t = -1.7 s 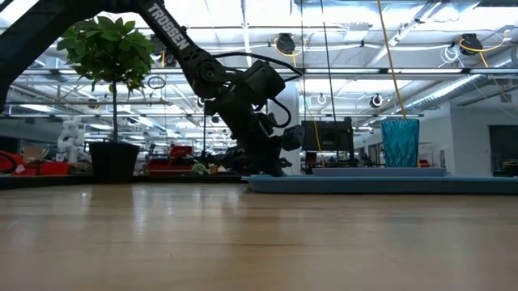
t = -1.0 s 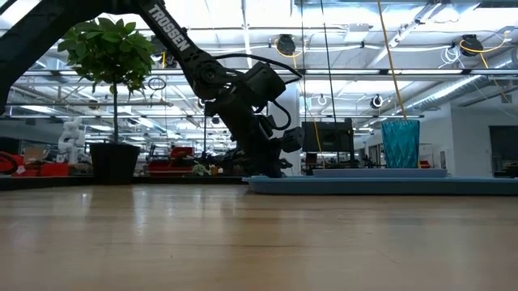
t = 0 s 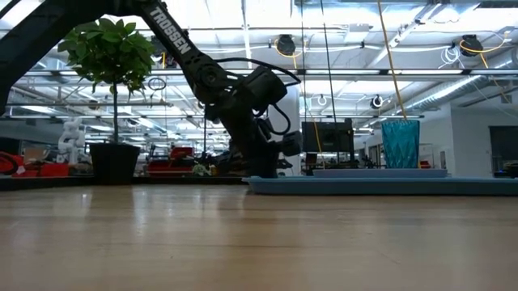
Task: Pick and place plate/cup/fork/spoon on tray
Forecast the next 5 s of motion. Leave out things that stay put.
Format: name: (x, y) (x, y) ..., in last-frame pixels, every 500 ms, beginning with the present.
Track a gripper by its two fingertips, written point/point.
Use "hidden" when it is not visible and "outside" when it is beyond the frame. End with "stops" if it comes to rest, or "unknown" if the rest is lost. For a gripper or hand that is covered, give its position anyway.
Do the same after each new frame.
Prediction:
robot's left gripper: (277, 180)/(278, 180) (267, 179)/(267, 179) (271, 182)/(272, 182) (272, 185)/(272, 185) (274, 186)/(274, 186) (275, 135)/(276, 135) (240, 108)/(240, 108) (202, 115)/(203, 115) (183, 129)/(183, 129) (177, 131)/(177, 131) (177, 132)/(177, 132)
robot's right gripper: outside outside outside outside outside outside (368, 36)/(368, 36) (373, 76)/(373, 76) (383, 84)/(383, 84) (393, 96)/(393, 96) (399, 87)/(399, 87)

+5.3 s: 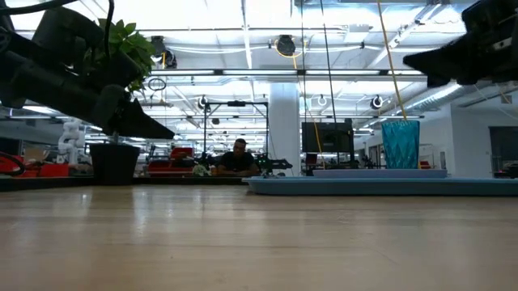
robot's left gripper: (176, 136)/(176, 136) (177, 126)/(177, 126) (183, 108)/(183, 108) (185, 107)/(185, 106) (183, 106)/(183, 106) (168, 114)/(168, 114) (142, 121)/(142, 121) (140, 79)/(139, 79) (127, 42)/(126, 41) (124, 38)/(123, 38) (124, 58)/(124, 58)
robot's right gripper: (406, 66)/(406, 66) (407, 56)/(407, 56) (397, 68)/(397, 68) (400, 84)/(400, 84) (405, 87)/(405, 87) stops

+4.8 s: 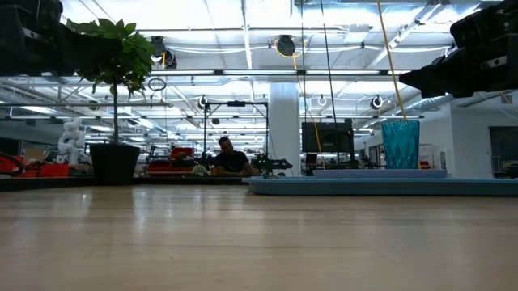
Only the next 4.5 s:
robot's left gripper: (123, 45)/(123, 45) (120, 69)/(118, 68) stops

